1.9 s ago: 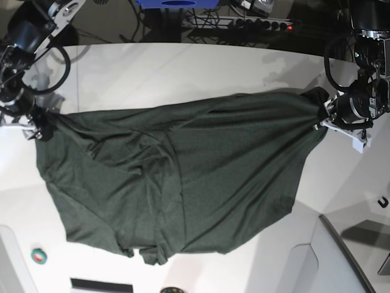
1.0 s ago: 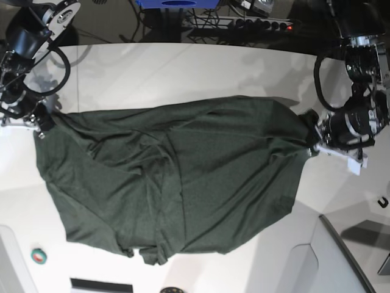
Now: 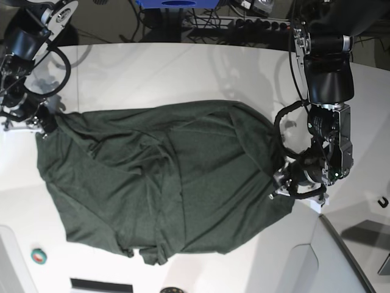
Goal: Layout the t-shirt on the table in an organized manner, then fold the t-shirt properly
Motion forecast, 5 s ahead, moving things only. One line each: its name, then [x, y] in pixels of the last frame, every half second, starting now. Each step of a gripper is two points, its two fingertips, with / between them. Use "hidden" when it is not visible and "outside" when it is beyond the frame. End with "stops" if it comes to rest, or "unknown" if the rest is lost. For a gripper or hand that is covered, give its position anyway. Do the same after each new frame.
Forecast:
robot's left gripper: [284, 178]/[275, 184] [308, 157]/[286, 175] [288, 130]/[288, 130] [292, 128]/[288, 130] [293, 139]/[290, 141] [293, 153]/[289, 155] [291, 160]/[291, 160] [279, 158]/[278, 158] [281, 149]/[280, 149] [282, 161]/[275, 162] [278, 164]/[270, 164]

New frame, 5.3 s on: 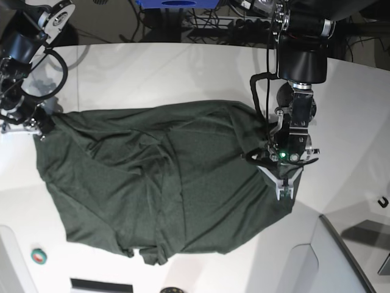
dark green t-shirt: [168, 175] [168, 175] [168, 175] [168, 175] [168, 175] [170, 168] [175, 151] [177, 142] stops
robot's left gripper: [279, 161]/[271, 161] [287, 164]/[264, 165] [280, 160]/[261, 160] [275, 160]/[255, 160] [267, 163]/[265, 163] [313, 127]/[312, 128] [322, 81]/[320, 82] [315, 67]/[313, 67] [313, 67]/[312, 68] [313, 67]/[312, 67] [313, 64]/[311, 64]
robot's right gripper: [49, 133]/[48, 132] [49, 133]/[48, 132] [49, 133]/[48, 132] [49, 133]/[48, 132] [49, 133]/[48, 132] [35, 124]/[35, 123] [34, 117]/[33, 116] [34, 100]/[32, 96] [33, 106]/[28, 92] [33, 94]/[33, 93] [33, 94]/[33, 93]

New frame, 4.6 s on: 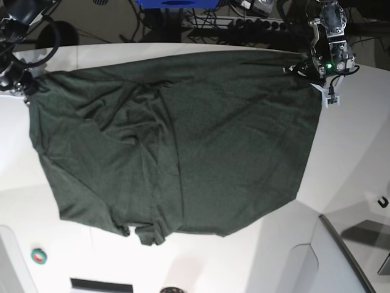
robot's left gripper: [313, 67]/[312, 67] [313, 63]/[312, 63] [345, 60]/[325, 67] [347, 57]/[331, 66] [330, 56]/[313, 64] [331, 58]/[315, 67] [329, 64]/[317, 71] [321, 65]/[320, 66] [331, 75]/[330, 75] [329, 73]/[328, 73] [329, 71]/[328, 71]
robot's right gripper: [33, 94]/[33, 93] [33, 94]/[33, 93] [33, 94]/[33, 93] [33, 95]/[33, 94] [34, 95]/[33, 93] [33, 94]/[33, 93] [34, 94]/[33, 93] [31, 95]/[31, 93] [26, 112]/[25, 111] [33, 96]/[32, 95] [39, 104]/[31, 92]

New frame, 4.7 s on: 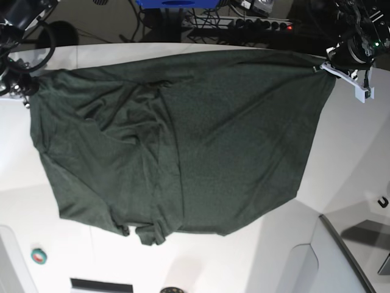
dark green t-shirt: [178, 139] [178, 139] [178, 139] [178, 139] [177, 142] [169, 185] [116, 264] [115, 226] [183, 158] [186, 151] [186, 146]
robot's left gripper: [329, 71]/[328, 72] [329, 71]/[328, 72] [329, 71]/[328, 72] [329, 71]/[329, 71] [324, 80]/[323, 80] [323, 200]/[322, 200] outside [369, 230]/[368, 230] [351, 116]/[350, 116] [335, 86]/[334, 86] [332, 73]/[332, 73]
robot's right gripper: [34, 97]/[32, 93] [34, 94]/[27, 82] [46, 89]/[39, 78] [53, 85]/[52, 84] [38, 103]/[38, 103] [30, 223]/[29, 222] outside [7, 214]/[5, 214] [58, 119]/[57, 119] [58, 95]/[57, 95] [49, 92]/[48, 91]

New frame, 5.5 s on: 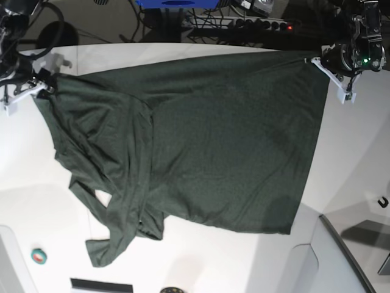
dark green t-shirt: [188, 143] [188, 143] [188, 143] [187, 144] [187, 144] [187, 144] [187, 144] [187, 144] [190, 143] [192, 141] [195, 140]
robot's left gripper: [322, 65]/[322, 66] [338, 67]/[323, 70] [354, 113]/[353, 113] [310, 108]/[309, 108] [320, 109]/[320, 109] [315, 112]/[315, 112] [315, 110]/[315, 110] [316, 106]/[316, 106] [319, 106]/[319, 106] [325, 104]/[325, 104] [339, 103]/[338, 103]
robot's right gripper: [53, 94]/[45, 88] [45, 97]/[33, 88] [37, 158]/[30, 155] [78, 169]/[77, 169] [58, 168]/[57, 168] [39, 171]/[38, 171] [62, 201]/[61, 201] [77, 189]/[75, 188] [41, 187]/[39, 186] [69, 204]/[68, 204] [73, 199]/[72, 199]

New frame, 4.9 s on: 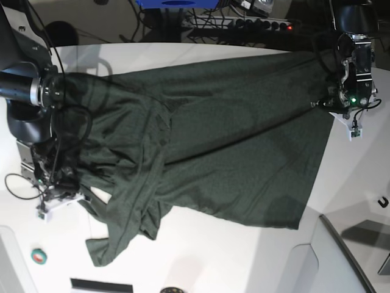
robot's left gripper: [338, 104]/[338, 104] [336, 103]/[336, 104] [345, 100]/[345, 100] [345, 96]/[344, 96] [344, 100]/[344, 100] [344, 102]/[343, 102] [344, 103]/[344, 104] [344, 103]/[343, 103] [344, 103]/[344, 103] [341, 103]/[340, 103] [338, 106]/[338, 106]
robot's right gripper: [72, 202]/[71, 202] [58, 186]/[57, 185] [19, 179]/[17, 178] [47, 183]/[46, 183] [46, 180]/[44, 179] [56, 195]/[29, 182] [49, 178]/[48, 178] [33, 207]/[32, 206] [18, 262]/[15, 259] [30, 219]/[10, 210] [58, 156]/[41, 152]

